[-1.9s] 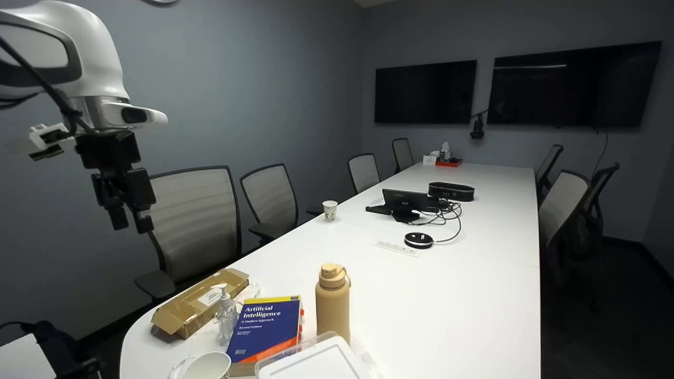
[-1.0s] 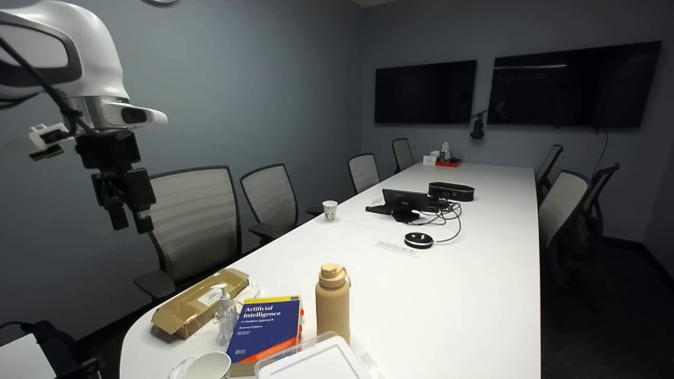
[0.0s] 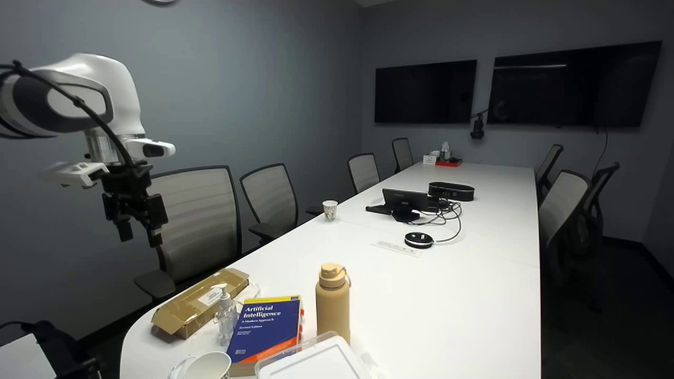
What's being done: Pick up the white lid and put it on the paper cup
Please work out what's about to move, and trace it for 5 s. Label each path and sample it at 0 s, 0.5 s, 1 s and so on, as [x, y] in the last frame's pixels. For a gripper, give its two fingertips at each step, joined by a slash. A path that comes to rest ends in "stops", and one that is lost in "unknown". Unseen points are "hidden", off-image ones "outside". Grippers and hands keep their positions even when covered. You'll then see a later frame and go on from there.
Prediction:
white plastic lid: [189, 372] [189, 372] [189, 372] [189, 372] [189, 372] [188, 372] [186, 372] [184, 372] [185, 361] [183, 337] [186, 334]
gripper: [158, 245]/[130, 240] [166, 274]/[138, 268] [170, 314]/[142, 306] [172, 350]/[144, 341] [181, 364]/[154, 354] [183, 368]/[159, 359] [176, 369]/[167, 366] [173, 368]/[171, 367] [180, 357]/[177, 356] [180, 329]/[177, 328] [184, 313]/[182, 312]

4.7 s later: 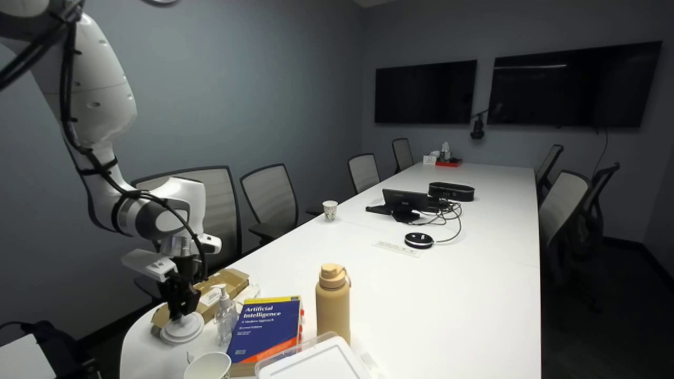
white plastic lid: [182, 328] [188, 336] [194, 344] [200, 352] [206, 364] stops
gripper: [178, 321]/[176, 320] [189, 316]/[187, 315] [198, 334]/[197, 333] [197, 342]/[195, 340] [201, 356]/[199, 354] stops

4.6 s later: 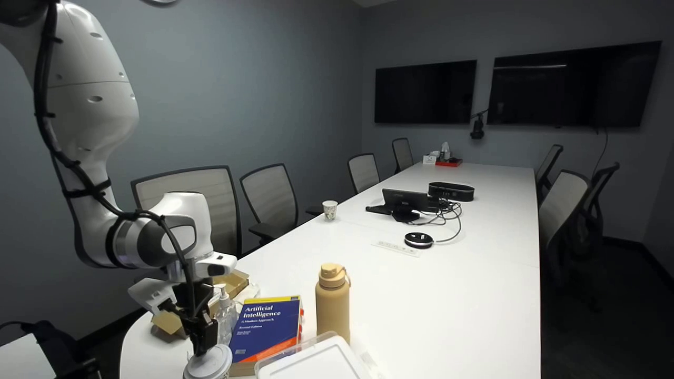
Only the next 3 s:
gripper: [203, 356]/[202, 355] [199, 353]/[198, 351] [197, 351]/[195, 350] [199, 354]/[190, 348] [203, 351]/[186, 339] [204, 328]/[187, 317] [203, 305]/[187, 296]

